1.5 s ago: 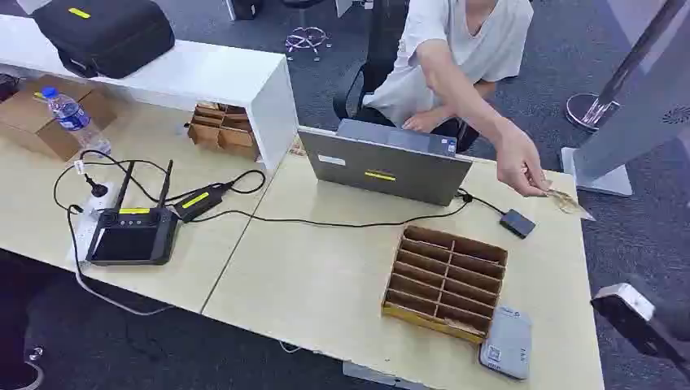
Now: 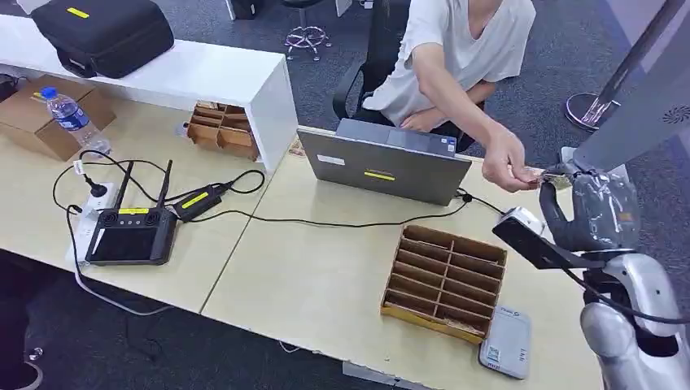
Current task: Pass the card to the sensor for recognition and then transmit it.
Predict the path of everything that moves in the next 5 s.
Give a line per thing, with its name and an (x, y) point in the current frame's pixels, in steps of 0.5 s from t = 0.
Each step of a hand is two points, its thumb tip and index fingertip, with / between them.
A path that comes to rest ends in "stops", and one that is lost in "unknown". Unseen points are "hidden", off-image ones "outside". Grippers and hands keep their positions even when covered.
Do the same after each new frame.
yellow printed card: (558, 179) (570, 203) (581, 226) (585, 254) (584, 285) (583, 315) (568, 331) (547, 343) (530, 351) (531, 335) (541, 303)
robot hand: (547, 184)/(554, 169) (561, 206)/(569, 192) (576, 228)/(584, 214) (582, 255)/(591, 241) (580, 285)/(592, 272) (579, 315)/(594, 302) (563, 331)/(578, 318) (542, 343)/(557, 330) (526, 351)/(539, 337) (527, 334)/(538, 321) (538, 303)/(548, 289)
human hand on the left: (540, 178)/(536, 185) (496, 151)/(490, 162) (451, 125)/(445, 140) (431, 114)/(426, 130) (427, 114)/(425, 129) stops
human hand on the right: (410, 119)/(402, 128) (418, 116)/(411, 127) (427, 114)/(419, 126) (428, 113)/(420, 125) (425, 113)/(415, 123) (422, 112)/(411, 121) stops

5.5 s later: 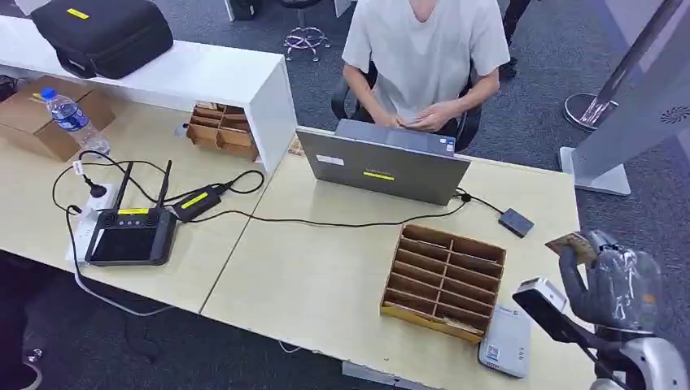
yellow printed card: (571, 248) (566, 164) (547, 100) (522, 94) (337, 102) (311, 127) (294, 144) stops
robot hand: (566, 248)/(579, 234) (562, 166)/(573, 151) (543, 105)/(550, 88) (530, 131)/(541, 58) (512, 155)/(529, 75) (522, 187)/(550, 110) (529, 231)/(564, 158) (532, 296)/(564, 225) (531, 339)/(553, 268) (520, 343)/(532, 271) (499, 360)/(505, 285)
human hand on the left: (401, 119)/(402, 128) (378, 119)/(376, 128) (370, 120)/(367, 128) (371, 120)/(368, 128) (372, 120)/(369, 128) (373, 120)/(369, 128) (373, 120)/(370, 128) (372, 120)/(369, 128) (373, 120)/(370, 128) (383, 119)/(381, 128) (398, 119)/(397, 128)
human hand on the right: (419, 114)/(409, 125) (521, 116)/(510, 138) (544, 93)/(542, 116) (535, 89)/(533, 108) (344, 99)/(336, 92) (318, 121)/(311, 119) (300, 139)/(290, 141) (298, 139)/(288, 143) (325, 128)/(315, 128) (402, 119)/(392, 126) (404, 116)/(393, 124)

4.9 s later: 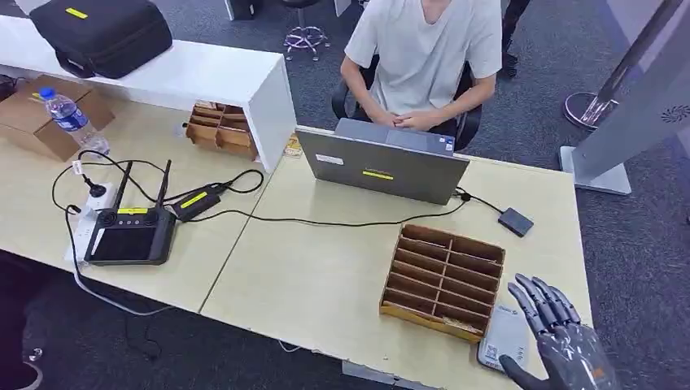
robot hand: (503, 359)/(510, 284) (482, 363)/(486, 288) (463, 365)/(466, 290) (448, 361)/(453, 287) (433, 357)/(440, 284) (454, 346)/(470, 276) (478, 351)/(499, 284) (486, 366)/(510, 298) (473, 371)/(493, 301) (458, 370)/(476, 301) (466, 346)/(464, 321)

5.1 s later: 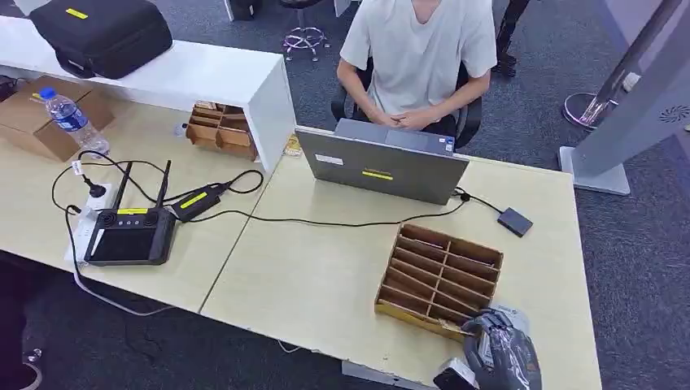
yellow printed card: (457, 329) (455, 331) (455, 331) (455, 328) (459, 310) (481, 251) (502, 192) (527, 135) (545, 103) (475, 100) (350, 109)
robot hand: (469, 340)/(463, 326) (466, 338)/(462, 326) (467, 335)/(463, 324) (469, 328)/(465, 318) (476, 309)/(472, 299) (499, 251)/(495, 239) (521, 192)/(519, 179) (544, 137)/(543, 122) (554, 110)/(561, 82) (549, 117)/(573, 62) (548, 121)/(588, 51)
human hand on the left: (398, 119)/(397, 128) (398, 119)/(397, 128) (398, 119)/(397, 128) (398, 119)/(397, 128) (396, 119)/(395, 128) (390, 119)/(387, 129) (383, 120)/(380, 129) (381, 121)/(377, 129) (384, 122)/(381, 129) stops
human hand on the right: (401, 115)/(390, 122) (401, 115)/(390, 122) (401, 115)/(390, 122) (401, 115)/(390, 122) (405, 113)/(395, 120) (422, 107)/(412, 114) (438, 100)/(429, 107) (482, 98)/(479, 110) (534, 101)/(538, 117) (473, 98)/(473, 104) (358, 109)/(352, 102)

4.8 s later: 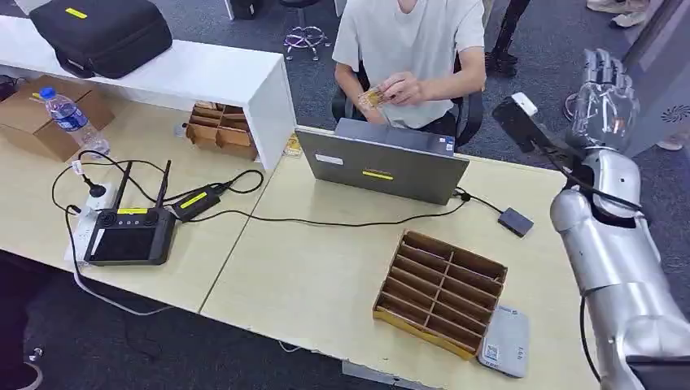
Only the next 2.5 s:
yellow printed card: (373, 97) (314, 127) (296, 139) stops
human hand on the right: (383, 98)/(378, 89) (321, 124)/(313, 120) (300, 136)/(290, 139) (298, 140)/(288, 150) stops

